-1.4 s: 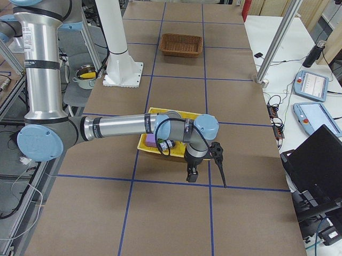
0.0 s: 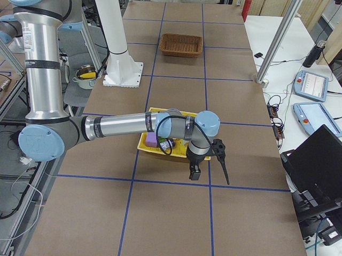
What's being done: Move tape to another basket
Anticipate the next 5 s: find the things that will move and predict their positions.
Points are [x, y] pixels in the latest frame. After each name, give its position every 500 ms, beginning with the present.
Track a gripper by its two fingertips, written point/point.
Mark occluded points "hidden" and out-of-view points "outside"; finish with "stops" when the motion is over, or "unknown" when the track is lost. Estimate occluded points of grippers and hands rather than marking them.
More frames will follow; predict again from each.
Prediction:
yellow tape roll: [190, 146] [190, 146] [190, 146] [190, 146] [190, 146] [190, 146] [190, 146] [190, 146] [191, 138] [192, 127] [194, 108]
robot's right gripper: [189, 159]/[191, 177] [199, 148]/[204, 165] [205, 131]/[211, 146] [200, 128]/[208, 141] [194, 133]/[203, 145] [191, 138]/[201, 149] [190, 143]/[201, 154] [192, 148]/[198, 154] [195, 143]/[197, 146] [197, 130]/[200, 133] [202, 104]/[204, 107]

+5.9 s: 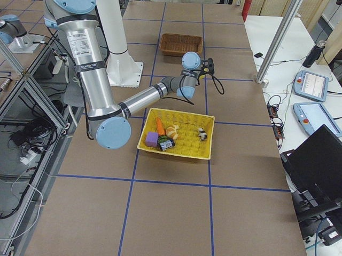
yellow tape roll: [197, 71] [193, 59] [190, 46] [186, 34] [180, 28] [175, 24] [172, 24] stops
robot's left gripper: outside [206, 5]/outside [204, 12]/[209, 3] [191, 18]/[196, 5] [181, 21]/[186, 6] [179, 22]/[183, 7] [176, 23]/[181, 9] [173, 25]/[178, 12] [171, 25]/[175, 15] [171, 25]/[174, 15] [171, 22]/[173, 18]
robot's right gripper: [196, 76]/[197, 79] [192, 63]/[193, 67] [189, 49]/[189, 53] [185, 41]/[184, 45] [179, 34]/[178, 38] [173, 31]/[172, 35] [170, 31]/[170, 35] [170, 31]/[169, 35] [170, 31]/[169, 35] [169, 31]/[168, 35] [170, 28]/[168, 37]

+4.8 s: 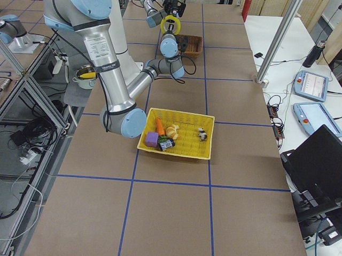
yellow tape roll: [170, 26] [173, 27] [175, 28] [177, 29] [179, 26] [182, 24] [183, 24] [183, 32] [183, 40] [183, 46] [183, 46]
robot's left gripper: [171, 23]/[173, 17] [170, 21]/[172, 17] [170, 20]/[171, 17] [179, 27]/[179, 24] [189, 29]/[189, 28] [186, 24]/[186, 25] [182, 28]/[182, 29] [180, 40]/[180, 42] [182, 47]/[182, 49] [189, 39]/[189, 45] [199, 22]/[198, 29]
robot's right gripper: [169, 30]/[168, 35] [170, 27]/[167, 41] [173, 35]/[171, 50] [192, 48]/[196, 64] [215, 59]/[222, 74] [231, 72]/[238, 86] [225, 90]/[233, 104] [212, 103]/[218, 117] [208, 108]/[213, 123] [205, 110]/[209, 125] [201, 118]/[205, 133]

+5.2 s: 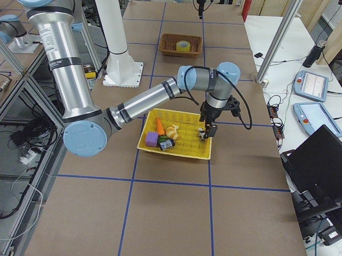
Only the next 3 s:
robot's left gripper: [201, 12]/[200, 19] outside/[198, 1] outside stops
robot's right gripper: [201, 122]/[205, 137] [201, 135]/[206, 151] [195, 151]/[200, 169] [195, 158]/[200, 177] stops

